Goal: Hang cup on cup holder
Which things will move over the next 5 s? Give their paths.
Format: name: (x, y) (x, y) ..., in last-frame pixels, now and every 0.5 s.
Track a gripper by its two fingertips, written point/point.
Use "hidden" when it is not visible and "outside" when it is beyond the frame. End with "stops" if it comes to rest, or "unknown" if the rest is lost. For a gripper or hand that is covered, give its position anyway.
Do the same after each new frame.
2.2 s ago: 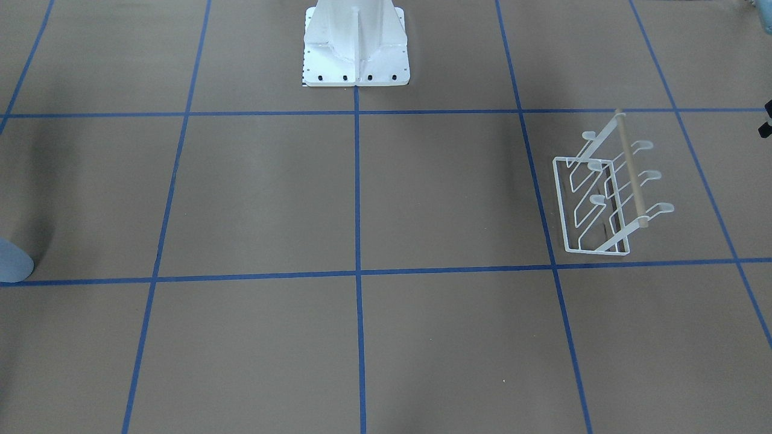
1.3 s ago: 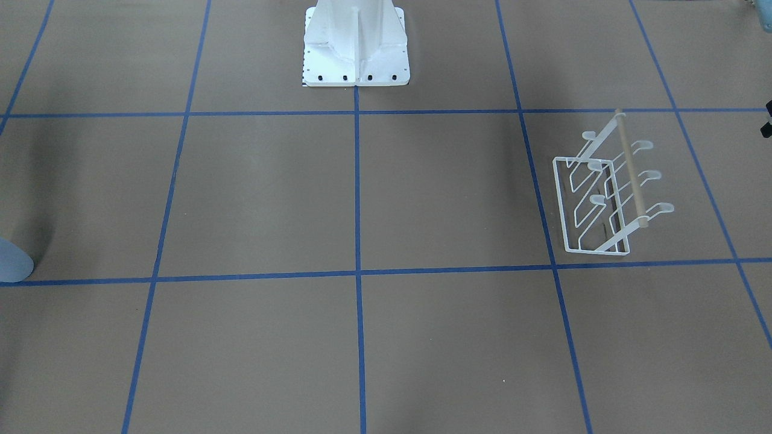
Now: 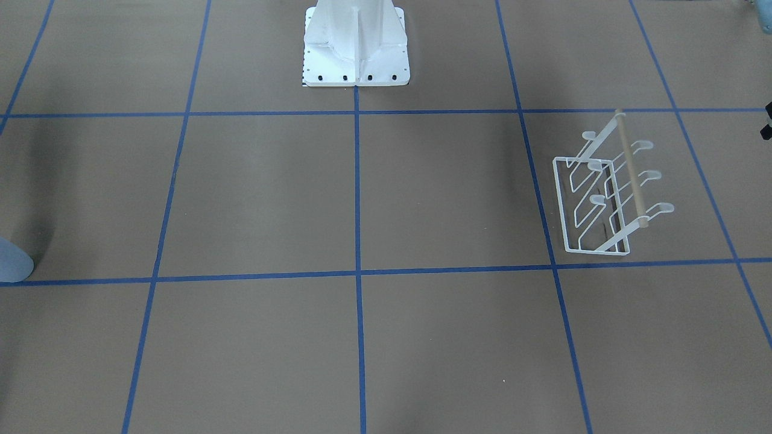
light blue cup: (10, 259) (10, 259) (10, 259) (10, 259) (10, 259) (10, 259) (10, 259) (10, 259) (10, 259) (9, 252) (33, 226)
robot's left gripper: outside/(771, 138) outside/(771, 139) outside/(771, 140) outside/(771, 141) outside/(771, 141) outside/(771, 142) outside/(771, 142) outside/(771, 142) outside/(771, 142) outside/(771, 142) outside/(751, 160)
robot's right gripper: outside outside outside outside outside outside outside outside outside outside (9, 216)/(7, 216)

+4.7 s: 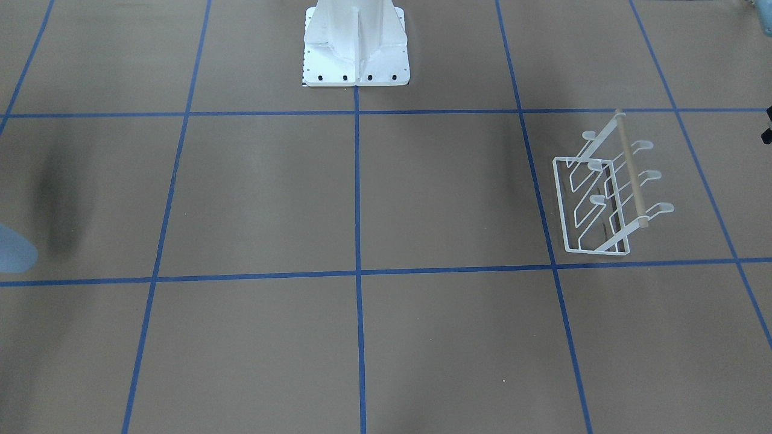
light blue cup: (8, 247) (54, 208) (100, 169) (170, 147) (248, 130) (298, 108) (324, 80) (336, 65) (344, 49) (348, 31) (344, 19)
robot's left gripper: outside/(771, 145) (760, 184)/(709, 173) (677, 197)/(631, 185) (663, 203)/(617, 191) (590, 192)/(551, 179) (505, 158)/(481, 138) (434, 107)/(426, 83) (420, 91)/(416, 64) (404, 72)/(409, 40) (385, 56)/(395, 24) (379, 50)/(393, 16)
robot's right gripper: outside (32, 199)/(30, 200) (72, 171)/(70, 172) (175, 173)/(174, 173) (245, 147)/(245, 147) (278, 114)/(277, 115) (305, 91)/(304, 92) (317, 77)/(316, 78) (322, 59)/(322, 60) (330, 39)/(330, 40) (327, 34)/(327, 35)

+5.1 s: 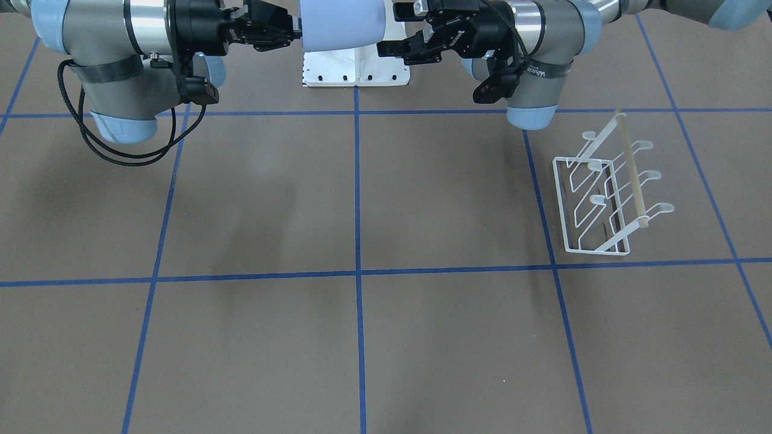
light blue cup: (341, 17) (338, 20) (336, 23) (338, 22) (343, 29) (352, 48) (362, 68) (418, 124) (508, 164) (606, 197) (673, 217)
robot's left gripper: (379, 49)/(392, 14) (370, 45)/(383, 12) (358, 42)/(371, 11) (349, 40)/(359, 9) (347, 39)/(356, 11) (347, 40)/(355, 16) (369, 66)/(376, 38) (461, 140)/(457, 112) (617, 177)/(605, 155) (695, 205)/(672, 190) (694, 197)/(666, 187)
robot's right gripper: (321, 32)/(321, 33) (316, 33)/(316, 34) (318, 38)/(318, 39) (319, 38)/(319, 39) (319, 36)/(319, 40) (306, 29)/(307, 47) (256, 48)/(262, 74) (191, 97)/(193, 128) (155, 144)/(148, 171) (83, 201)/(57, 224) (7, 241)/outside

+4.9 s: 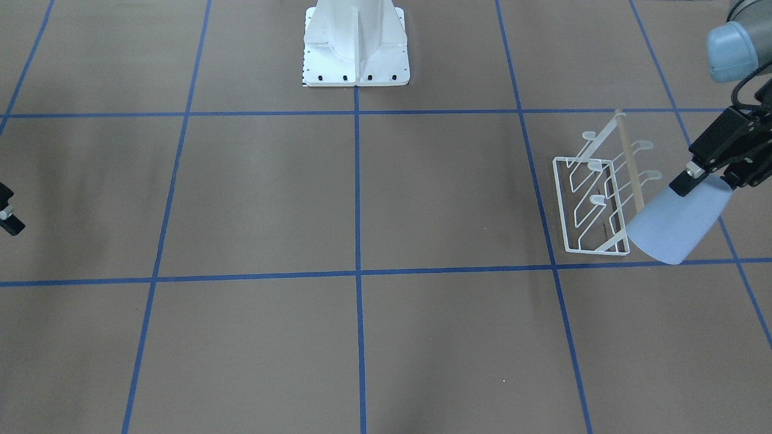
light blue cup: (678, 221) (658, 207) (638, 193) (619, 181) (613, 190) (608, 195) (604, 199) (599, 202) (593, 206) (586, 211) (582, 209)
robot's left gripper: (701, 203)/(673, 192) (690, 186)/(658, 180) (666, 168)/(633, 170) (645, 165)/(612, 170) (639, 173)/(607, 178) (634, 179)/(602, 184) (631, 186)/(599, 190) (624, 188)/(593, 193) (624, 190)/(592, 194) (631, 185)/(590, 190) (656, 168)/(611, 167)
robot's right gripper: (27, 233)/outside outside outside outside outside stops

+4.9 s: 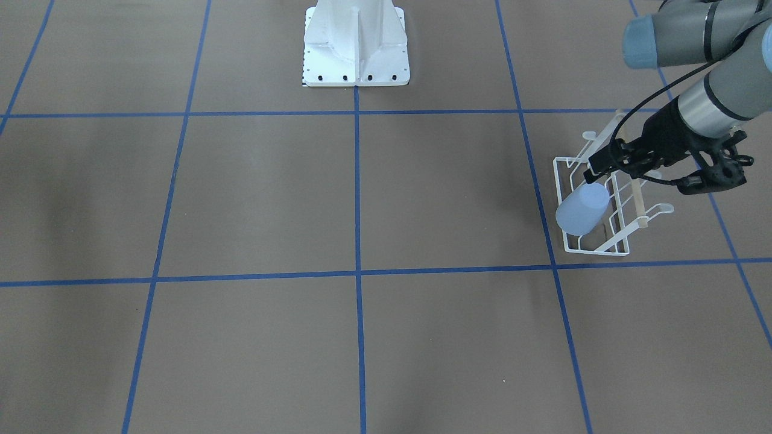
robot's left gripper: (638, 170)/(596, 172) (746, 187)/(690, 179) outside outside outside/(765, 191) outside/(762, 191) stops

